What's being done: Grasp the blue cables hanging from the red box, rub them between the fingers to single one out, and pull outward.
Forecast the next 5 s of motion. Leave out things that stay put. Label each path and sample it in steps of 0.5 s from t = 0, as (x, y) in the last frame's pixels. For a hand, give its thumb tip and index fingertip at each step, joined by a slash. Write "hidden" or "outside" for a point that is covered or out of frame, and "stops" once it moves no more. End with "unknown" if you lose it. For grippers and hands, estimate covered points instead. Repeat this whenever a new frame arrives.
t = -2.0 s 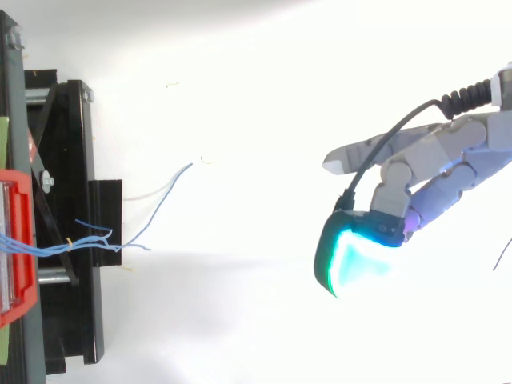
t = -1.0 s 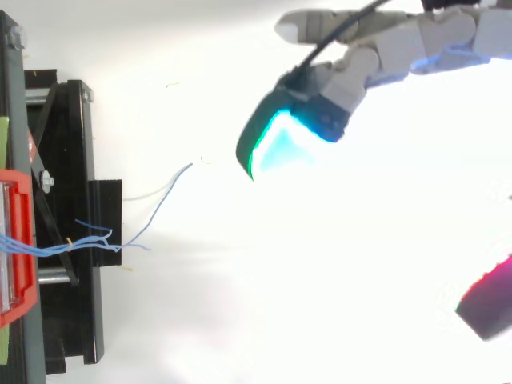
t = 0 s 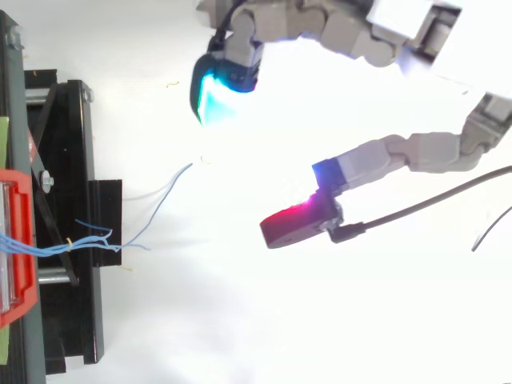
blue cables: (86, 238) (86, 238) (86, 238) (86, 238) (86, 238) (86, 238) (86, 238) (85, 243) (83, 248) (82, 252) (82, 255)
robot hand with glowing fingertips: (261, 218)/(214, 128) (191, 236)/(156, 156) (154, 236)/(130, 163) (140, 236)/(125, 168) (108, 245)/(100, 177) (88, 269)/(84, 202) (80, 292)/(78, 228) (77, 288)/(78, 245) (76, 284)/(77, 254) (73, 291)/(75, 256) (73, 296)/(75, 259)

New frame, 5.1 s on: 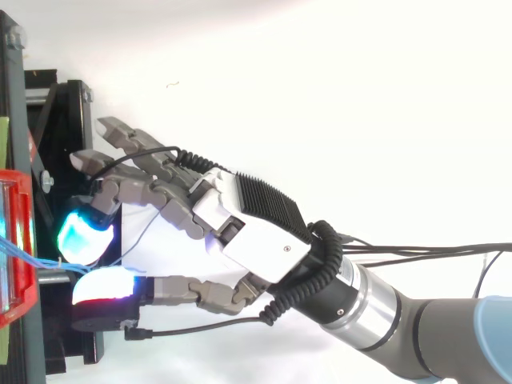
robot hand with glowing fingertips: (74, 297)/(75, 260) (72, 303)/(69, 267) (72, 300)/(69, 264) (77, 297)/(71, 264) (75, 300)/(63, 266) (72, 302)/(57, 268) (66, 303)/(53, 269) (60, 304)/(49, 269) (58, 296)/(49, 263) (58, 286)/(50, 254) (55, 288)/(47, 266)

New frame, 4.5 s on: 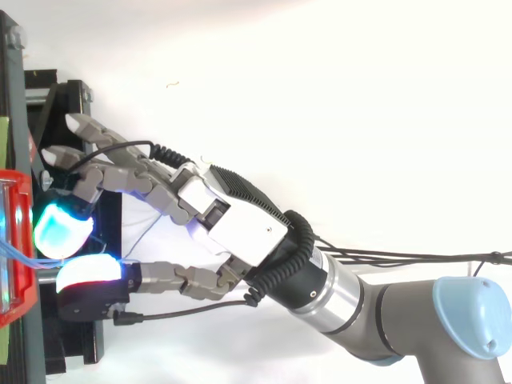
blue cables: (78, 252) (78, 257) (78, 261) (81, 266) (84, 270) (90, 270) (99, 256) (100, 258) (94, 269) (100, 275) (100, 276)
robot hand with glowing fingertips: (58, 286)/(50, 254) (55, 288)/(47, 266) (53, 290)/(44, 278) (55, 291)/(49, 283) (60, 290)/(57, 285) (70, 282)/(75, 282) (92, 266)/(100, 267) (99, 276)/(106, 275) (94, 310)/(100, 307) (98, 326)/(103, 318) (101, 322)/(107, 318)

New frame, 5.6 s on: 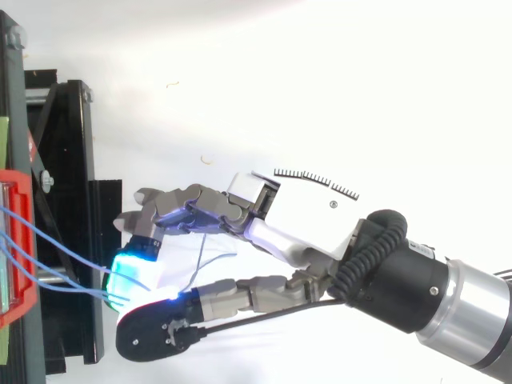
blue cables: (101, 274) (101, 275) (100, 275) (99, 276) (99, 277) (99, 279) (99, 281) stops
robot hand with glowing fingertips: (119, 323)/(117, 312) (119, 322)/(115, 310) (120, 322)/(115, 310) (123, 323)/(120, 315) (123, 324)/(122, 316) (125, 327)/(122, 316) (129, 343)/(124, 318) (120, 329)/(124, 321) (127, 346)/(123, 324) (119, 325)/(126, 321) (120, 306)/(132, 316)

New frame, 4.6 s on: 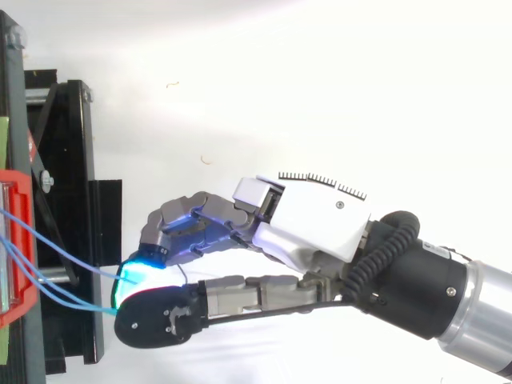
blue cables: (98, 284) (98, 283) (99, 282) (99, 281) (99, 280) (98, 279) (94, 271) (89, 260) (83, 248) (93, 244) (95, 255)
robot hand with glowing fingertips: (117, 318)/(126, 320) (121, 303)/(133, 315) (124, 289)/(139, 309) (128, 274)/(146, 304) (129, 298)/(145, 302) (129, 304)/(144, 301) (132, 298)/(147, 297) (138, 292)/(152, 290) (144, 286)/(158, 284) (199, 279)/(202, 276) (208, 319)/(200, 316)

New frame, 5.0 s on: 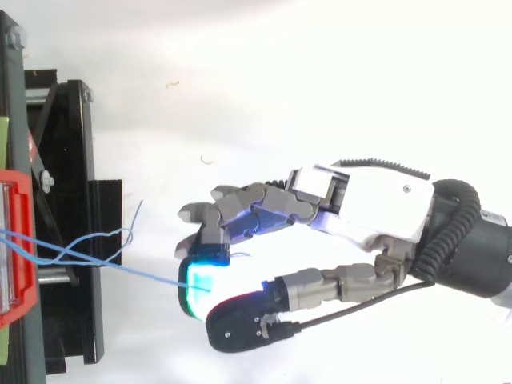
blue cables: (95, 255) (97, 273) (98, 284) stops
robot hand with glowing fingertips: (208, 319)/(200, 316) (219, 348)/(213, 345) (226, 366)/(221, 362) stops

